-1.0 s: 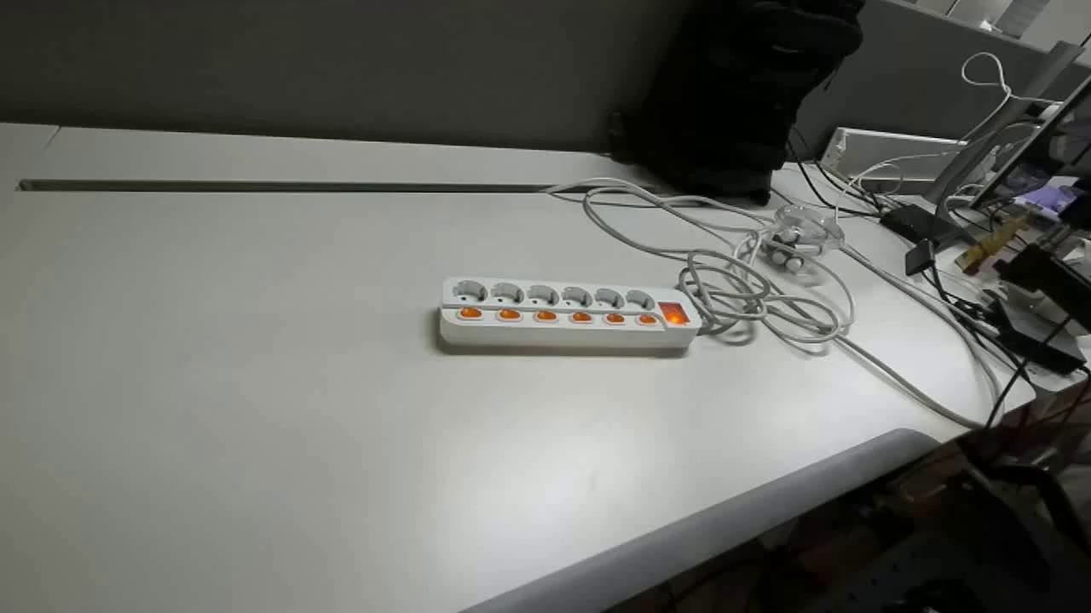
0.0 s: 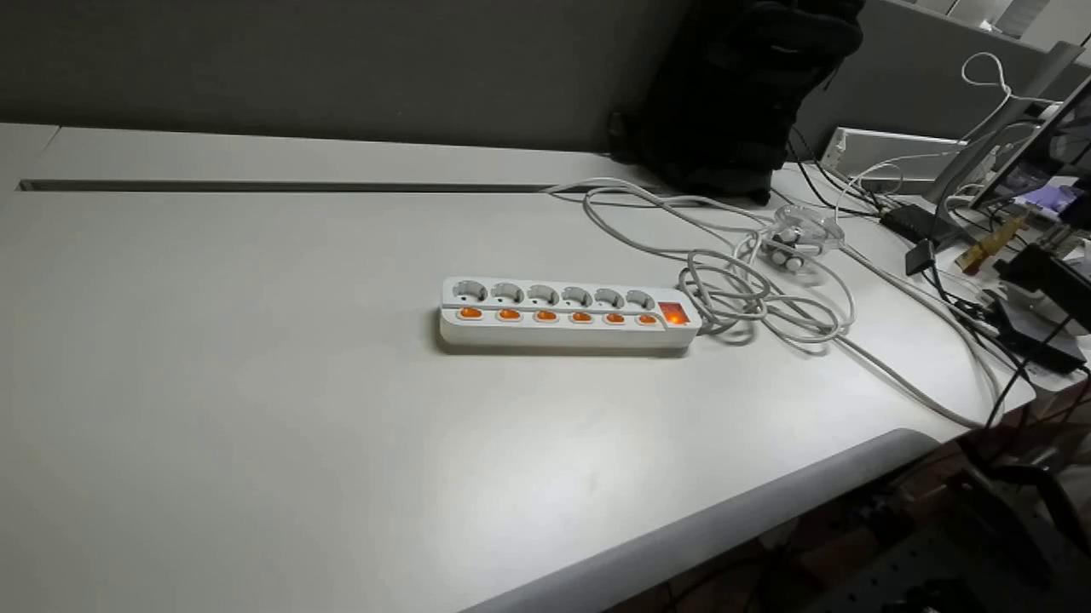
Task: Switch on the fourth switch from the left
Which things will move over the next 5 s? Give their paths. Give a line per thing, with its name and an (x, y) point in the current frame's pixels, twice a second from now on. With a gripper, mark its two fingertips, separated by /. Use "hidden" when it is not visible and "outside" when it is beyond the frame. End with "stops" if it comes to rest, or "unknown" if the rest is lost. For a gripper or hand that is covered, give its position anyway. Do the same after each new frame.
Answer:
black robot gripper: outside outside (782, 128)/(868, 104) (711, 170)/(790, 147) (640, 212)/(713, 190) (604, 243)/(656, 227) (611, 257)/(629, 252) (612, 267)/(619, 266) (612, 276)/(619, 274) (611, 302)/(618, 301) (596, 308)/(603, 306)

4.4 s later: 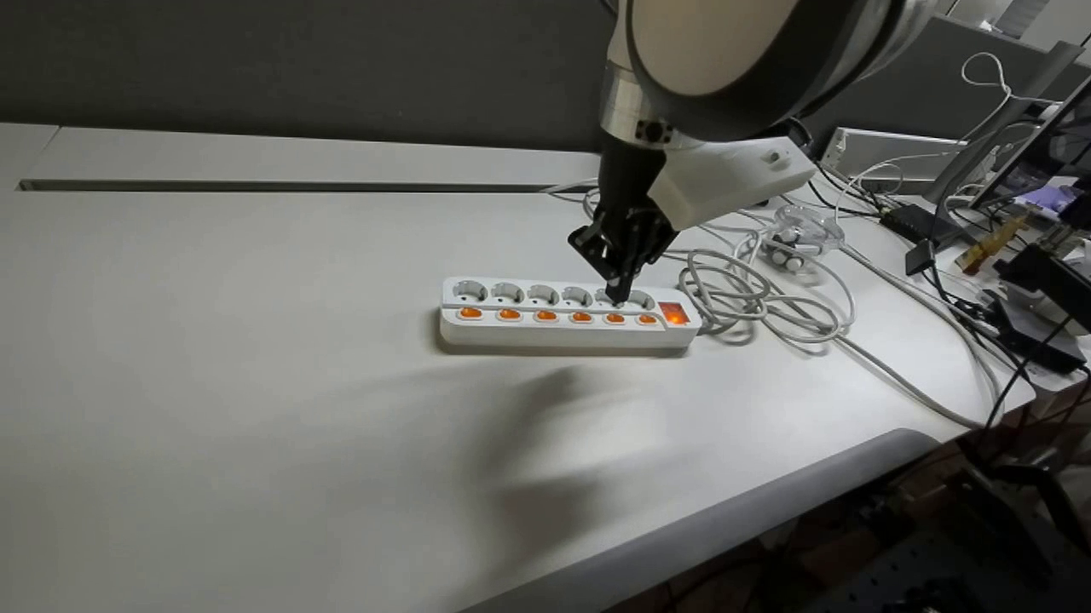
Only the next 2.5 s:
black robot gripper: (614, 301)/(620, 300) (599, 307)/(606, 305) (584, 312)/(591, 310) (574, 316)/(581, 315) stops

